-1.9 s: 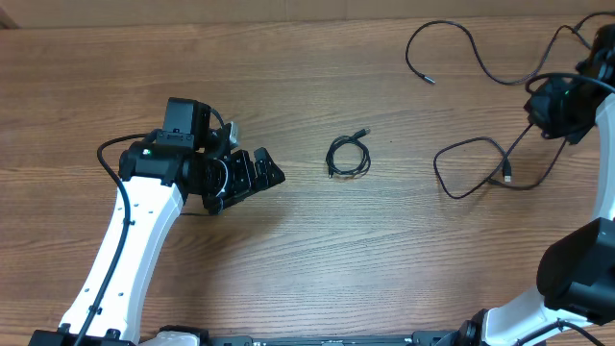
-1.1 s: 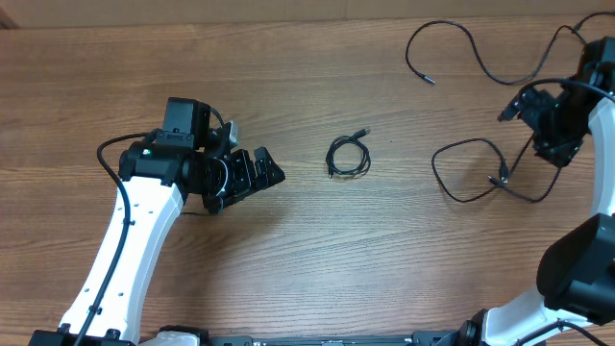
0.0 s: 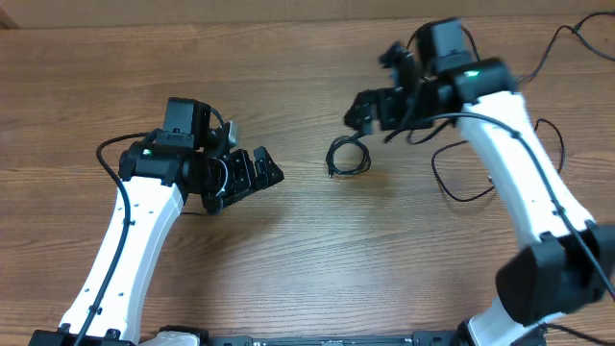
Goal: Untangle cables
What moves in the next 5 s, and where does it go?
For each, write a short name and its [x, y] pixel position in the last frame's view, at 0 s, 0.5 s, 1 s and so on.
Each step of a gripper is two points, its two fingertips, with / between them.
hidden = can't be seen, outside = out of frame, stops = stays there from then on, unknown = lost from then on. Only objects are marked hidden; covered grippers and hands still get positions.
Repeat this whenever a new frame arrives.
small coiled black cable: [349, 155] [349, 155] [349, 155] [324, 171] [312, 177] stops
robot's left gripper: [243, 196]/[282, 176] [236, 199]/[274, 175] [208, 209]/[241, 175] [204, 211]/[238, 176] [204, 211]/[237, 177] [204, 211]/[237, 177] [216, 201]/[253, 176] [260, 197]/[302, 188] [255, 188]/[299, 181] stops
robot's right gripper: [346, 124]/[386, 120] [322, 146]/[349, 143] [321, 165]/[346, 161] [305, 186]/[316, 183] [264, 173]/[278, 170] [291, 148]/[317, 149] [433, 99]/[465, 122] [510, 105]/[549, 140] [498, 132]/[539, 165] [487, 129]/[525, 162] [486, 131]/[532, 161]

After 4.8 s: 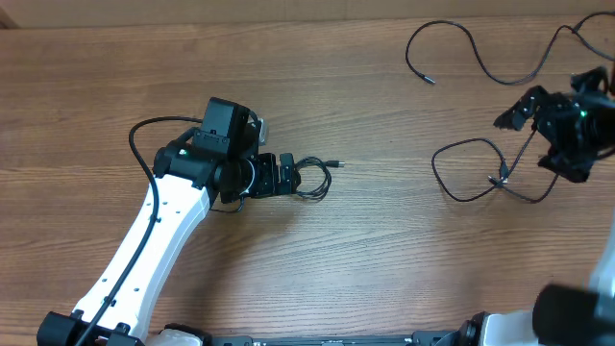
robot's right gripper: [497, 127]/[538, 161] [459, 142]/[509, 163] [443, 168]/[493, 183] [447, 133]/[496, 151] [524, 116]/[563, 156] [577, 140]/[596, 189] [551, 170]/[567, 217] [538, 186]/[546, 231] [522, 188]/[530, 221] [517, 184]/[526, 214] [515, 195]/[524, 221]

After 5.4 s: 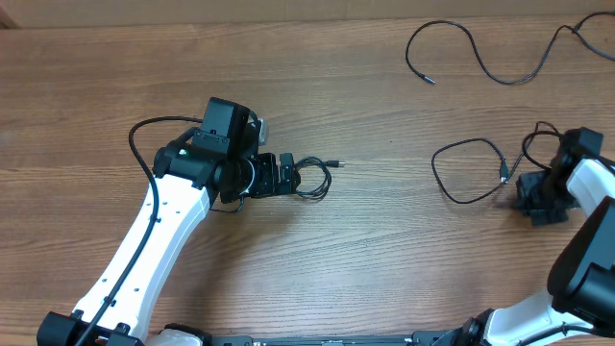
loose black USB cable: [503, 167] [508, 162] [519, 141] [529, 129] [540, 119] [536, 134] [534, 139] stops
robot's right gripper: [524, 211]/[524, 211] [560, 205]/[560, 205] [611, 153]/[611, 153] outside outside outside outside [488, 68]/[517, 100] [487, 99]/[515, 134] [487, 115]/[504, 141] [484, 123]/[497, 144]

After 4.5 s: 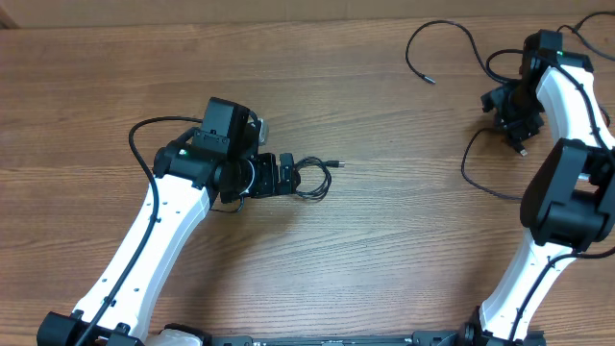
loose black USB cable: [534, 139] [537, 140] [539, 140] [541, 140] [528, 139] [514, 137] [501, 136] stops
robot's right gripper: [487, 115]/[504, 141] [484, 123]/[497, 144] [487, 133]/[493, 143] [483, 142]/[483, 142] [452, 125]/[452, 125] [413, 120]/[413, 120] [413, 122]/[413, 122] [528, 64]/[563, 95] [585, 107]/[608, 146] [596, 94]/outside [600, 110]/outside

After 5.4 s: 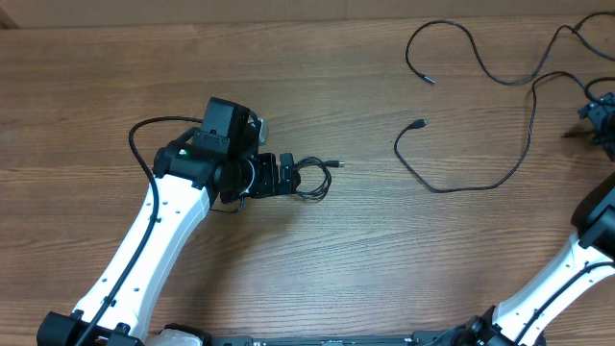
loose black USB cable: [501, 136] [501, 136] [503, 137] [513, 153] [530, 158] [537, 161] [537, 161] [535, 154] [533, 142] [528, 132] [528, 130]
robot's right gripper: [587, 119]/[610, 148] [581, 128]/[599, 153] [587, 144]/[587, 144] outside outside outside [580, 158]/[607, 197] [576, 160]/[585, 174] [568, 152]/[568, 152] [542, 132]/[542, 132] [554, 136]/[554, 136]

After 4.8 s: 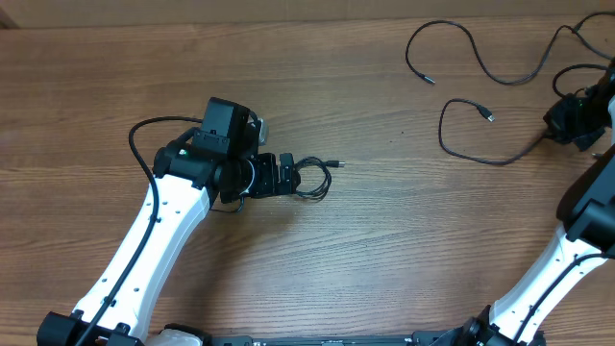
robot's left gripper: [254, 187]/[298, 180] [254, 187]/[298, 180] [254, 187]/[298, 180] [255, 187]/[298, 180] [254, 187]/[298, 180] [259, 191]/[301, 177] [255, 207]/[298, 192] [214, 196]/[264, 185] [211, 210]/[261, 197] [229, 212]/[276, 200] [232, 206]/[277, 190]
robot's right gripper: [547, 135]/[547, 135] [558, 133]/[560, 135] [547, 130]/[570, 155] [562, 105]/[593, 142] [529, 89]/[568, 128] [457, 104]/[502, 130] [429, 156]/[481, 171] [412, 171]/[459, 187] [391, 164]/[431, 179] [389, 154]/[428, 167] [362, 170]/[393, 183]

